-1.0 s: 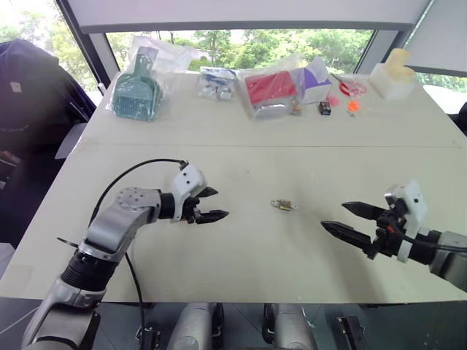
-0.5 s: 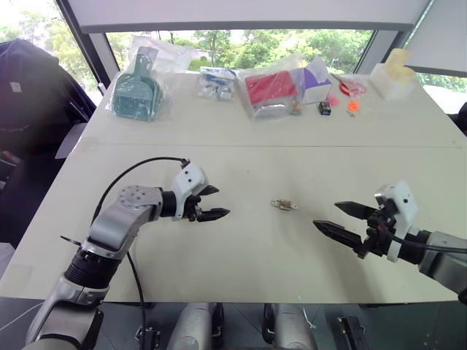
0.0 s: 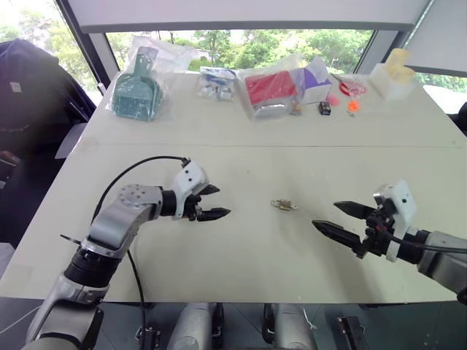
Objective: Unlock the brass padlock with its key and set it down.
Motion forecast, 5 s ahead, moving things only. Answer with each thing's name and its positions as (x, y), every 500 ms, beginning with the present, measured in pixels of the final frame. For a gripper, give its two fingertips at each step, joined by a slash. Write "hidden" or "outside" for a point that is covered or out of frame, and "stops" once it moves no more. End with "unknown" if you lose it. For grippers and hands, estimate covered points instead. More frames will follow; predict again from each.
brass padlock: (282, 205) (282, 205) (282, 205) (270, 194) (254, 181) (253, 175) (255, 167) (256, 160) (256, 163) (258, 163) (258, 158)
small silver key: (294, 207) (294, 207) (294, 207) (282, 195) (265, 181) (264, 172) (267, 163) (269, 155) hidden hidden hidden
left gripper: (220, 190)/(231, 211) (260, 157)/(263, 182) (287, 200)/(285, 222) (273, 190)/(272, 207) (256, 178)/(257, 188) (255, 170)/(257, 181) (257, 162)/(260, 173) (259, 155)/(263, 166) (258, 156)/(263, 168) (259, 157)/(263, 168) (260, 151)/(262, 162)
right gripper: (333, 203)/(312, 222) (331, 214)/(310, 232) (331, 215)/(305, 230) (318, 198)/(294, 208) (300, 176)/(280, 180) (285, 168)/(270, 169) (276, 163)/(266, 163) (268, 158)/(263, 157) (271, 154)/(260, 153) (269, 154)/(266, 152) (269, 151)/(266, 149)

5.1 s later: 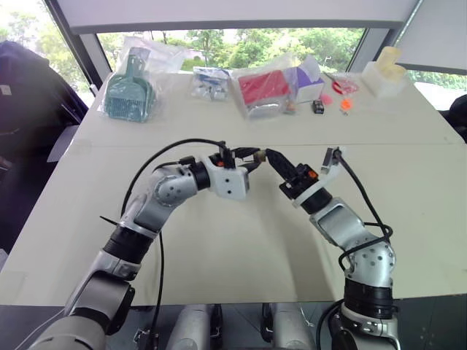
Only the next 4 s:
brass padlock: (258, 157) (264, 149) (264, 157) (264, 159) (263, 160) (259, 160) (254, 162) (260, 174) (263, 190)
small silver key: hidden (277, 145) (281, 155) (280, 157) (278, 158) (274, 159) (270, 163) (275, 173) (277, 189)
left gripper: (260, 149)/(261, 161) (268, 141)/(266, 156) (271, 151)/(267, 166) (264, 149)/(266, 172) (254, 146)/(263, 174) (249, 142)/(259, 166) (246, 141)/(253, 168) (224, 163)/(236, 183) (223, 169)/(236, 192)
right gripper: (269, 150)/(266, 149) (273, 152)/(265, 152) (279, 158)/(262, 155) (271, 158)/(262, 157) (266, 158)/(260, 158) (263, 159)/(257, 159) (259, 163)/(253, 164) (264, 173)/(258, 174) (266, 186)/(259, 188)

